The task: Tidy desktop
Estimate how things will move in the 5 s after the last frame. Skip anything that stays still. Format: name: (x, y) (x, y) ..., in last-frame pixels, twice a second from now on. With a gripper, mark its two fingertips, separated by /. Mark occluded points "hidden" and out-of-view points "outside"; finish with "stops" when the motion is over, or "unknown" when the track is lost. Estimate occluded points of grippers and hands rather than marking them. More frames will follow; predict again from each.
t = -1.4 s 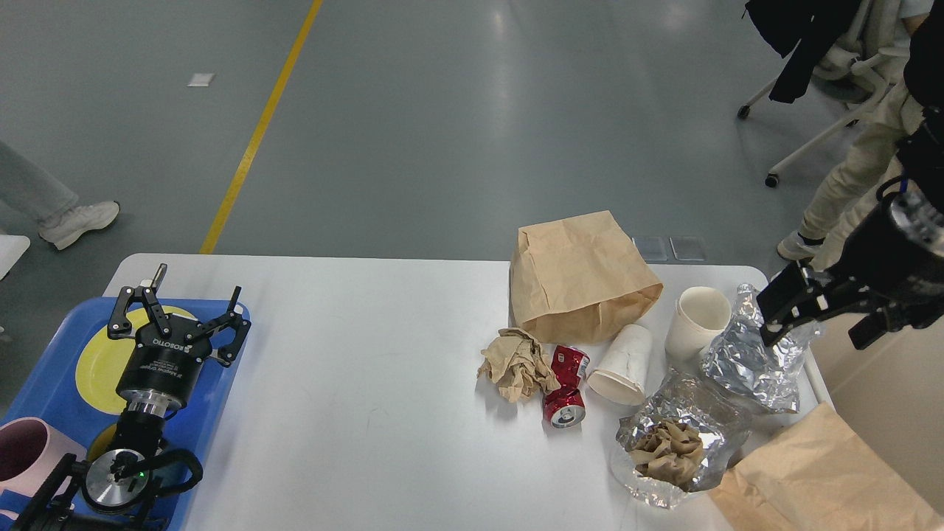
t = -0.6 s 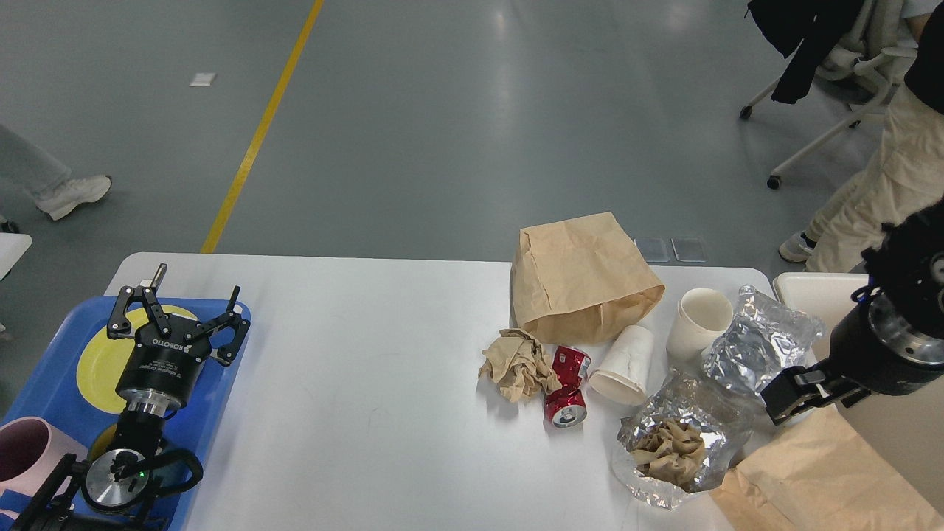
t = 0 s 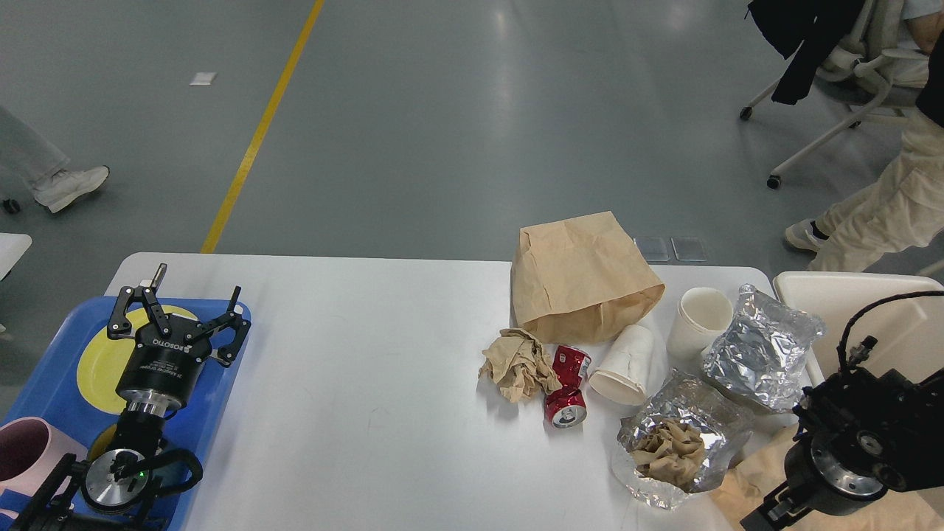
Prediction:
flat brown paper bag: (826, 484) (818, 490) (810, 497) (806, 502) (818, 504) (859, 487) (901, 438) (940, 388) (929, 392) (917, 410) (905, 424)
robot's right gripper: (763, 530)/(809, 496) outside/(823, 519) outside outside outside (877, 527)/(877, 527) (926, 426)/(926, 426) outside (942, 382)/(942, 382) (904, 443)/(904, 443) (873, 432)/outside

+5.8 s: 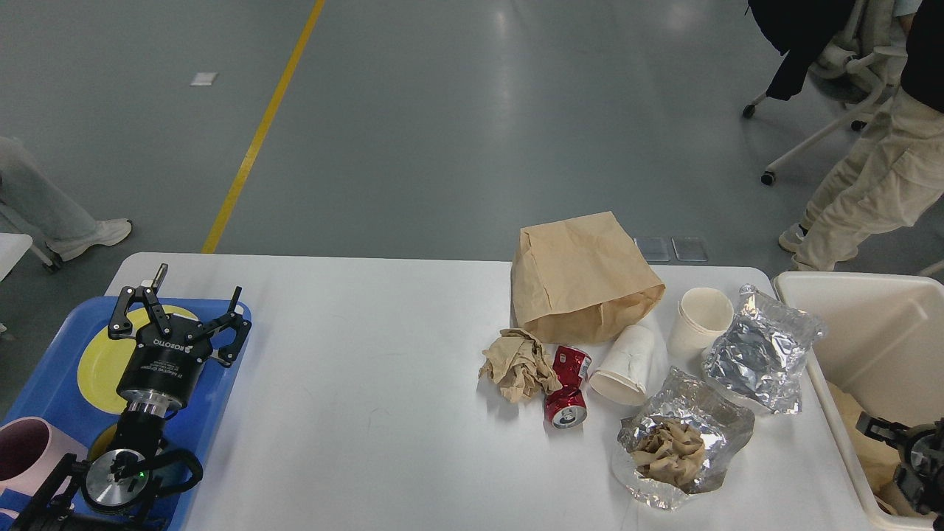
foil tray with crumpled brown paper: (681, 440) (681, 440) (681, 440) (681, 440) (681, 440) (682, 445) (683, 450) (675, 451) (675, 450) (723, 450) (820, 394)
crushed red can: (566, 386) (566, 386) (566, 386) (566, 386) (566, 386) (566, 386) (566, 386) (566, 386) (557, 369) stops
robot's right gripper: (887, 429)/outside (941, 374)/outside (833, 306)/(926, 290) (765, 322)/(857, 299) (639, 383)/(708, 372) (596, 408)/(658, 410) (592, 420)/(641, 430) (613, 435)/(613, 435) (619, 439)/(619, 439) (656, 444)/(656, 444) (743, 367)/(743, 367)

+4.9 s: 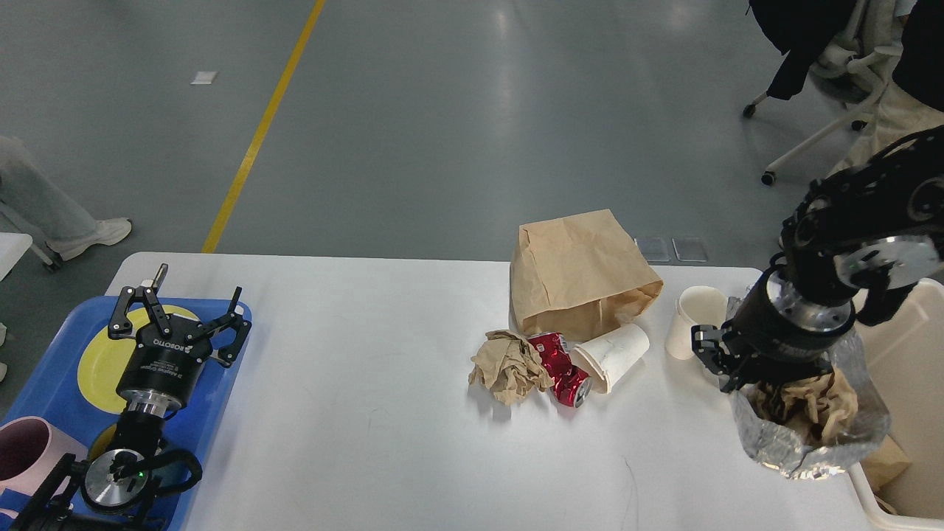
foil tray with crumpled brown paper: (807, 401) (867, 369) (938, 370) (929, 405) (919, 433) (902, 462) (892, 482) (890, 485) stops
robot's right gripper: (728, 390)/(728, 390) (791, 339)/(791, 339) (910, 360)/(910, 360) (888, 407)/(888, 407) (884, 438)/(884, 438) (855, 415)/(925, 431) (859, 409)/(930, 425) (895, 377)/outside (794, 344)/(889, 335) (719, 307)/(803, 291) (638, 299)/(709, 292)

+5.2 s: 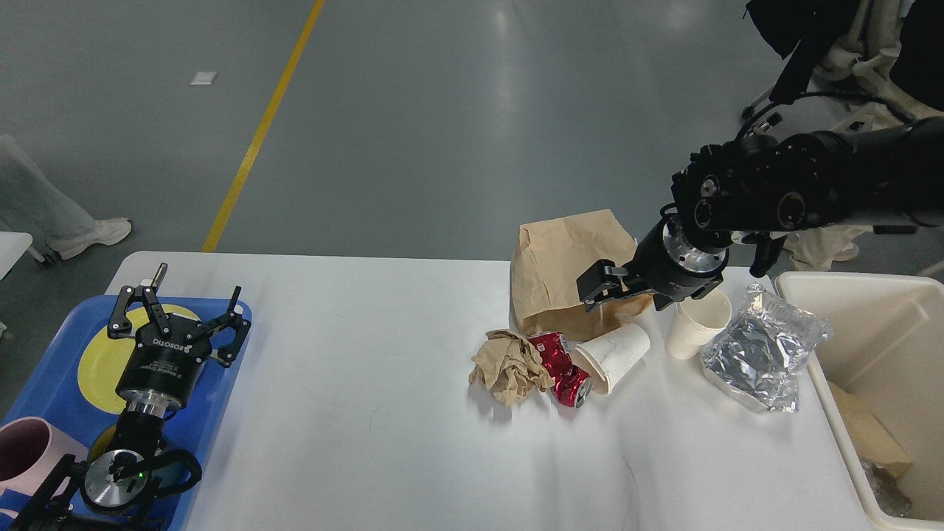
white paper cup: (611, 357) (611, 357) (611, 357) (611, 357) (612, 355) (620, 355) (647, 357) (699, 355) (793, 359) (888, 379) (932, 408)
robot's right gripper: (592, 308)/(657, 305) (573, 314)/(613, 357) (590, 325)/(630, 363) (581, 332)/(620, 368) (584, 340)/(611, 365) (600, 367)/(600, 367) (627, 368)/(627, 368) (694, 356)/(694, 356) (795, 358)/(795, 358) (938, 368)/(938, 368) (942, 446)/(942, 446)

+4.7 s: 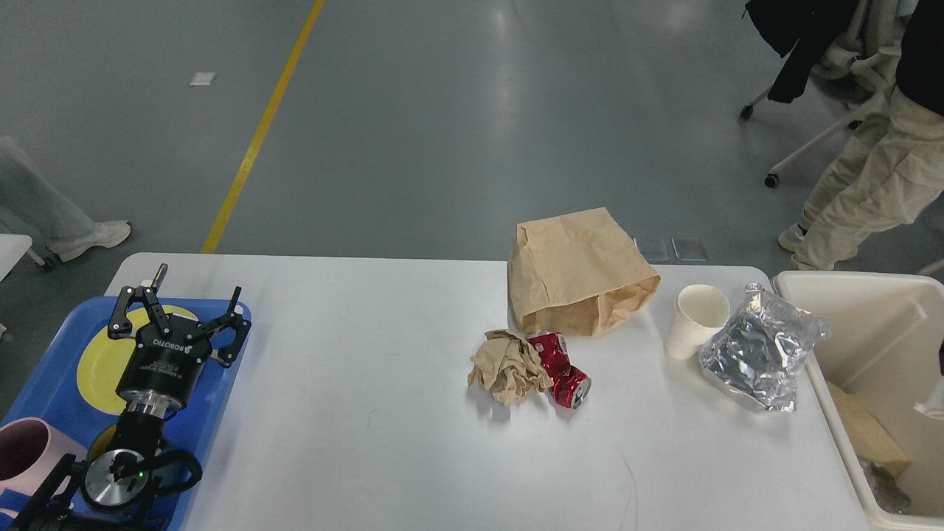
white paper cup: (935, 400) (930, 414) (924, 429) (906, 450) hidden hidden hidden hidden hidden hidden hidden
robot's right gripper: outside (917, 466)/(917, 466) (889, 459)/outside (887, 450)/outside (925, 437)/outside (894, 341)/outside (748, 289)/(842, 269) (670, 268)/(754, 256) (555, 278)/(598, 320) (577, 285)/(599, 332) (562, 261)/(580, 303)

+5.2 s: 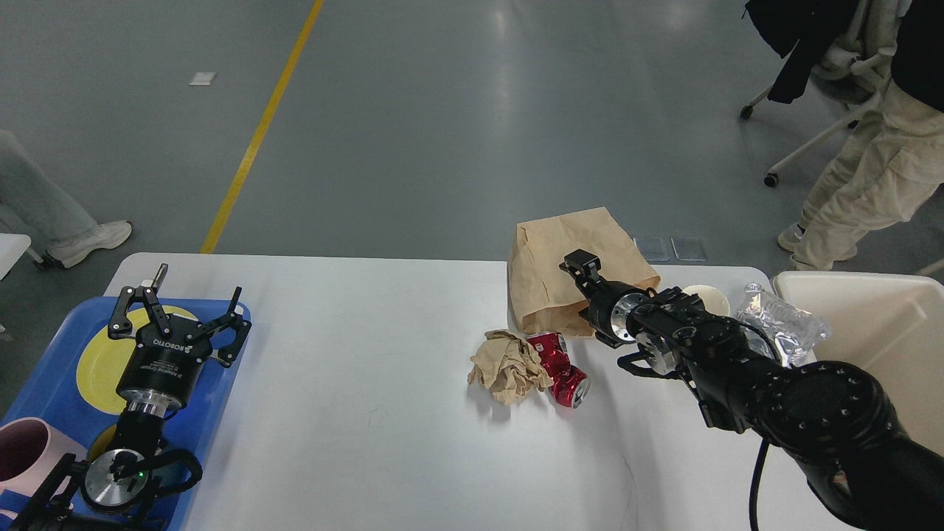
large open brown paper bag: (580, 274) (580, 274) (580, 274) (580, 274) (580, 274) (586, 268) (621, 234) (675, 198) (852, 278) (913, 352) (917, 420)
robot's right gripper: (561, 265)/(579, 305) (559, 277)/(571, 306) (559, 282)/(570, 306) (557, 286)/(565, 304) (560, 299)/(560, 299) (566, 297)/(566, 297) (599, 228)/(599, 228) (689, 230)/(689, 230) (868, 293)/(868, 293) outside outside

